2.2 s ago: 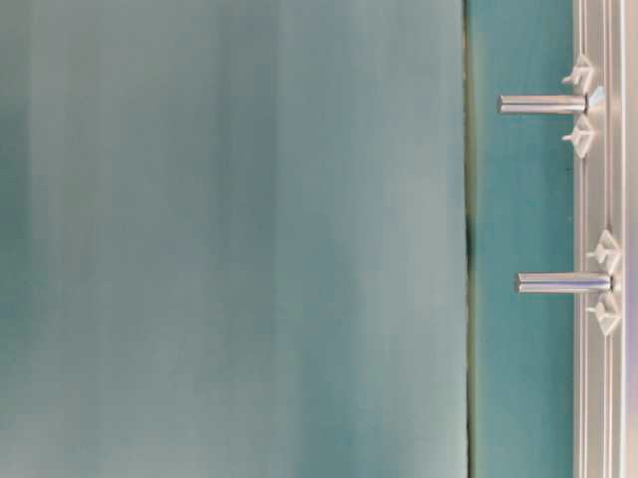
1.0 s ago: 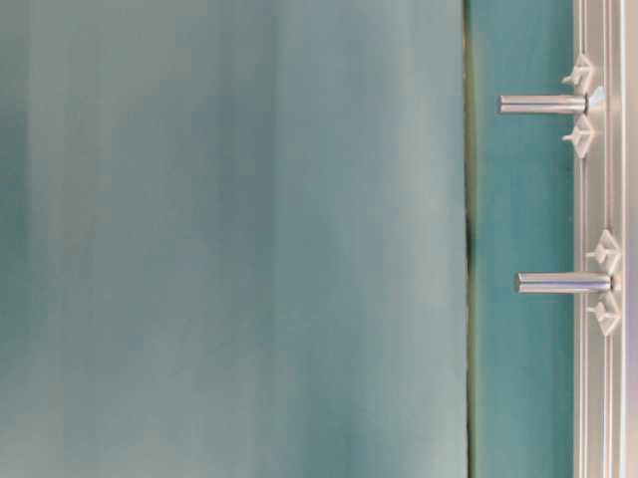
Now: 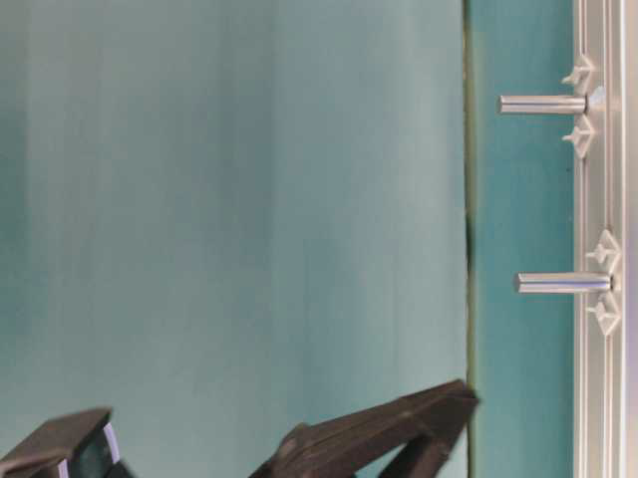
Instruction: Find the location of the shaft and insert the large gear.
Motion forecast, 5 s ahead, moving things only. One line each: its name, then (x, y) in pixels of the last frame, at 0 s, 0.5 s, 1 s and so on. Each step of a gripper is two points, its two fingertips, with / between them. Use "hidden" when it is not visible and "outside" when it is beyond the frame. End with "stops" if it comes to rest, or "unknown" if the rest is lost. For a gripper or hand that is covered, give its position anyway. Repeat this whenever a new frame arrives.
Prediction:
robot's left gripper: (447, 397)/(448, 399) (538, 383)/(540, 386) (621, 366)/(624, 368) outside outside outside outside outside outside outside outside

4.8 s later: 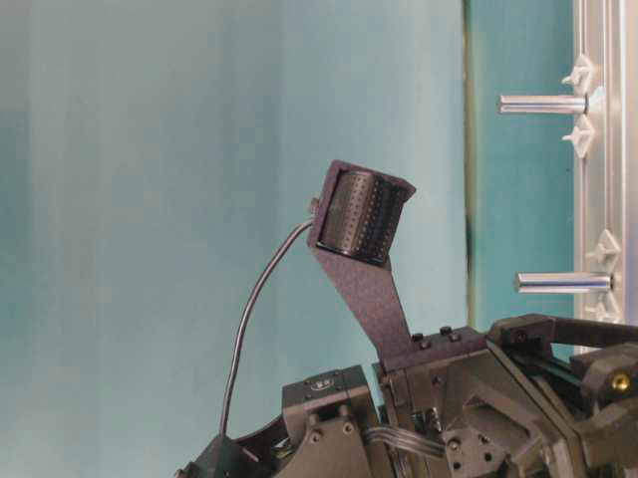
large blue gear: hidden hidden hidden (621, 325) (532, 297) (432, 241) (422, 199) (445, 138) (461, 119) (476, 100) (490, 87)
robot's left gripper: outside outside outside (629, 326)/outside (455, 272)/(494, 288) (364, 226)/(384, 235) (366, 184)/(390, 190) (394, 129)/(426, 128) (412, 107)/(446, 100) (433, 84)/(471, 73) (449, 84)/(488, 72)

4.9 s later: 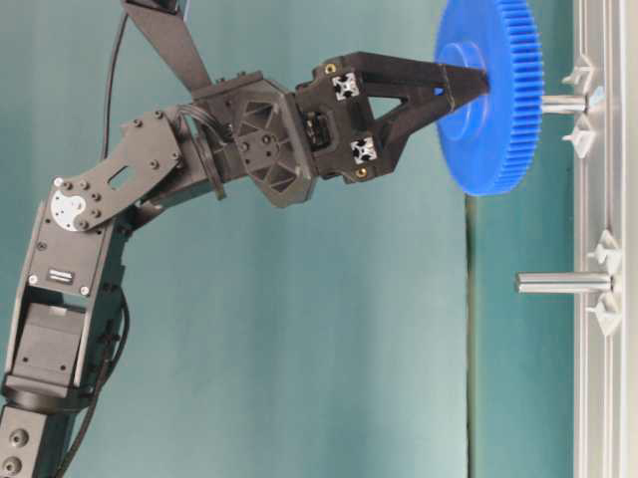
large blue gear: (488, 86) (495, 93) (498, 99) (498, 100) (510, 99) (538, 100) (566, 101) stops
robot's left gripper: (439, 84)/(477, 71) (452, 88)/(491, 77) (449, 113)/(484, 103) (448, 110)/(484, 100) (450, 110)/(491, 102) (435, 104)/(476, 91) (415, 95)/(453, 80) (415, 95)/(453, 81) (407, 85)/(445, 70) (334, 111)/(357, 94) (277, 174)/(287, 161)

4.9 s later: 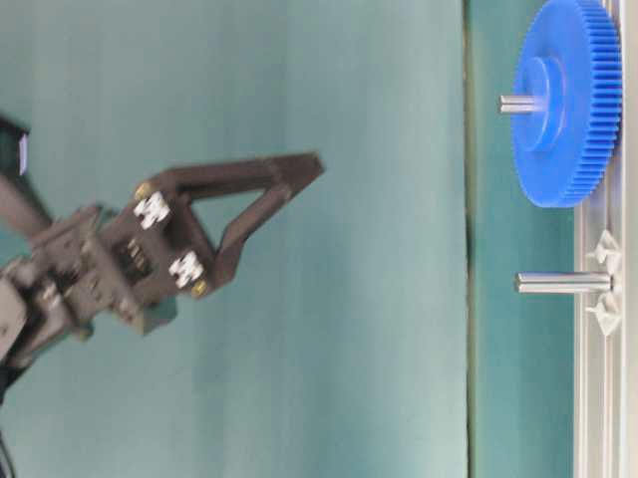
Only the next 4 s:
robot's left gripper: (291, 166)/(304, 152) (261, 219)/(265, 213) (242, 264)/(239, 266) (235, 313)/(231, 326) (233, 335)/(229, 354) (236, 301)/(233, 313) (250, 243)/(252, 242) (222, 228)/(217, 223) (240, 222)/(238, 214)

